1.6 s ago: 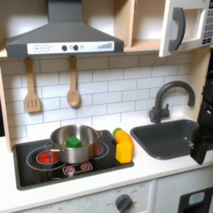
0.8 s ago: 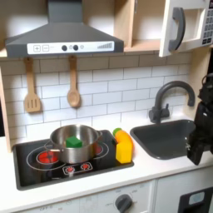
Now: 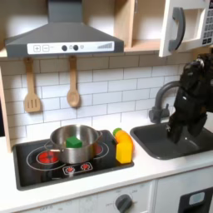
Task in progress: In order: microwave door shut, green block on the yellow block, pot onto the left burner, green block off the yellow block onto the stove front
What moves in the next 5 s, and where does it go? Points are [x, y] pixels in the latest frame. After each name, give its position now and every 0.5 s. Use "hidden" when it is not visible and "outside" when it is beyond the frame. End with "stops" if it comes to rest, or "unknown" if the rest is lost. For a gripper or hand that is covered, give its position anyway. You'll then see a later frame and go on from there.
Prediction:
gripper: [184, 135] [175, 131] [167, 122] [157, 117] [144, 113] [127, 110] [117, 106] [116, 102] [110, 97] [104, 92] [101, 87]

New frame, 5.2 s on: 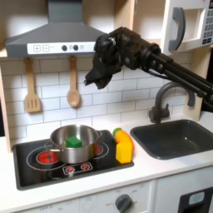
gripper: [99, 85] [92, 74] [91, 68] [91, 66] [88, 65] [90, 66] [93, 62] [88, 56] [78, 52] stops

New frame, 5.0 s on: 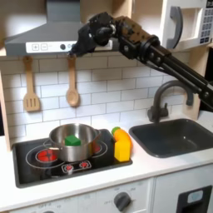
gripper: [78, 52] [79, 51] [80, 52] [96, 66] [101, 73] [109, 83] [119, 87] [133, 91] [142, 96] [156, 95] [156, 97]

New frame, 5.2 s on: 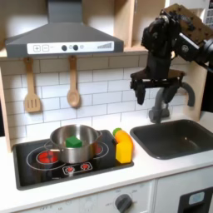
white microwave door: [187, 24] [187, 24] [187, 24] [187, 24] [187, 24] [187, 24] [185, 24] [183, 23] [181, 23] [178, 22] [174, 22]
gripper: [155, 98] [163, 96] [167, 102] [163, 106] [163, 108] [160, 106] [153, 105] [155, 101] [149, 97] [134, 91] [129, 89]

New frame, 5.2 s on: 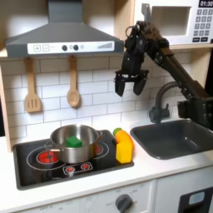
gripper: [129, 90] [141, 86] [146, 85] [148, 92] [135, 93] [122, 92] [129, 97] [126, 107] [120, 107] [104, 109] [91, 114]

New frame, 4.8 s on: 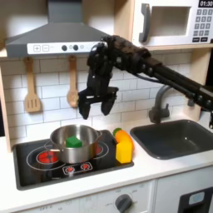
gripper: [95, 112] [88, 117] [82, 120] [79, 122] [79, 127] [80, 134] [76, 135] [75, 134] [75, 138] [75, 142] [75, 145]

